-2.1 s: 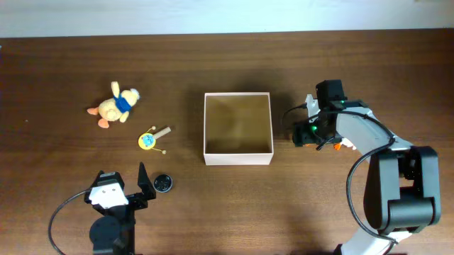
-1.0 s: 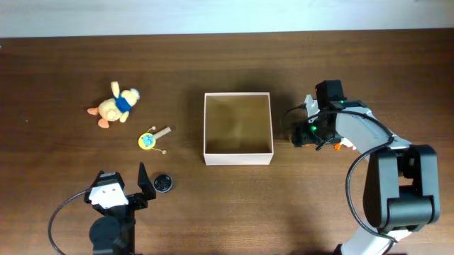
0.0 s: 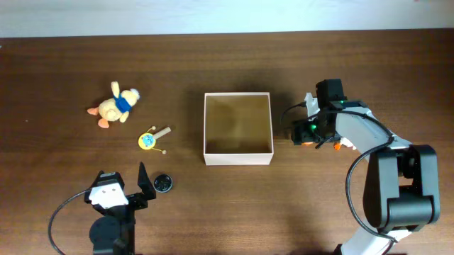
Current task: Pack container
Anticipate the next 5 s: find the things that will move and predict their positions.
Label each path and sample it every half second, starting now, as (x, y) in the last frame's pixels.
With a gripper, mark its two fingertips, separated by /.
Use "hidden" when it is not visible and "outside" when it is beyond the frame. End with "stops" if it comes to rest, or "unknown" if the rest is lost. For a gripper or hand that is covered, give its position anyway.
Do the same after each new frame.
orange round lattice disc: (307, 137) (307, 137) (307, 137) (307, 137) (307, 137) (307, 137) (306, 137) (304, 137) (306, 122) hidden hidden
robot's right gripper: (294, 138)/(319, 135) (297, 138)/(315, 136) (299, 140)/(313, 138) (301, 125)/(314, 124) (299, 127)/(316, 126) (299, 139)/(316, 137) (300, 138)/(314, 137) (299, 137)/(307, 136) (300, 126)/(309, 125) (294, 94)/(303, 92) (258, 96)/(267, 92)

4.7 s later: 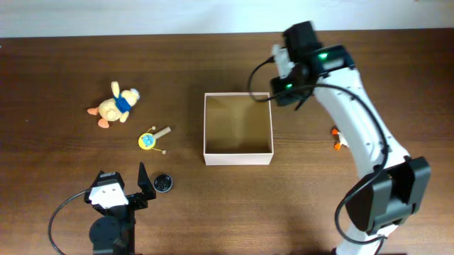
robot's right gripper: (274, 97)/(283, 93) (257, 100)/(266, 96) (254, 106)/(262, 102) (251, 111)/(259, 107) (246, 113)/(261, 105) (243, 115)/(259, 106) (225, 100)/(243, 88) (294, 79)/(318, 75) (329, 112)/(353, 114) (330, 123)/(353, 125) (329, 136)/(349, 137)

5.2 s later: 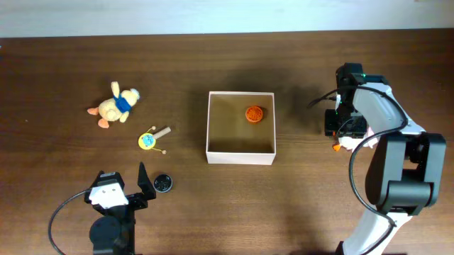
pink and white toy duck: (355, 137) (358, 140) (360, 141) (356, 133) (326, 101) (279, 105) (254, 126) (251, 135) (249, 138) (243, 140) (237, 141)
robot's right gripper: (331, 136)/(348, 137) (342, 144)/(358, 146) (350, 144)/(351, 144) (352, 132)/(352, 132) (334, 91)/(334, 91) (270, 105)/(270, 105) (249, 122)/(249, 122) (250, 135)/(250, 135) (251, 143)/(251, 143) (242, 142)/(243, 141) (226, 149)/(245, 142)

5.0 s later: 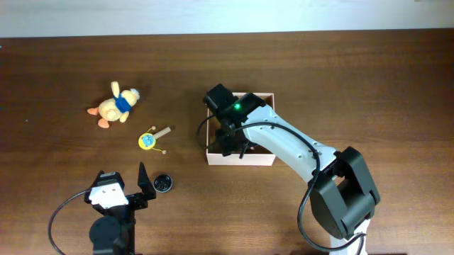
robot's right gripper: (226, 149)/(245, 142) (215, 137)/(235, 128) (227, 116)/(244, 110) (239, 115)/(252, 112) (243, 123)/(253, 120) (245, 132)/(254, 129) (239, 143)/(248, 139) (242, 146)/(250, 143) (234, 139)/(247, 134) (223, 128)/(240, 120) (226, 135)/(242, 127)

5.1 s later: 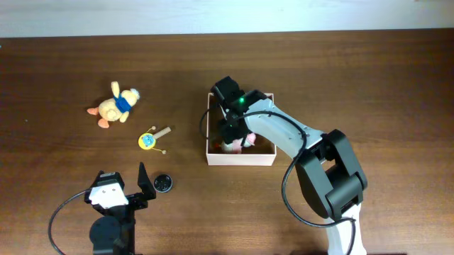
pink and white toy duck: (238, 142) (243, 151) (244, 152) (246, 154) (243, 151) (242, 145) (243, 141) stops
open white cardboard box: (241, 129) (247, 136) (248, 137) (250, 139) (248, 138) (247, 134) (247, 129) stops
robot's right gripper: (227, 136)/(243, 129) (233, 146)/(248, 138) (239, 145)/(242, 143) (240, 148)/(245, 146) (231, 146)/(247, 139) (232, 115)/(250, 109) (234, 72)/(256, 66) (298, 63)/(333, 65) (346, 72)/(381, 82) (347, 86)/(380, 95) (347, 86)/(380, 95)

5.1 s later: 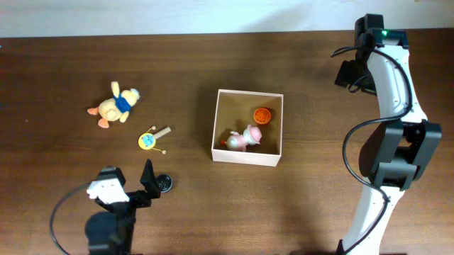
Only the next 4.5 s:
black round disc: (163, 183) (163, 183) (163, 183) (163, 183) (163, 183) (163, 183) (163, 183) (163, 183) (163, 180) (164, 171)
robot's left gripper: (112, 168)/(148, 162) (112, 144)/(148, 135) (154, 158)/(181, 149) (145, 184)/(175, 176) (146, 177)/(177, 173) (146, 186)/(177, 179) (151, 189)/(181, 181) (153, 189)/(178, 182) (156, 187)/(171, 183) (157, 153)/(173, 149)

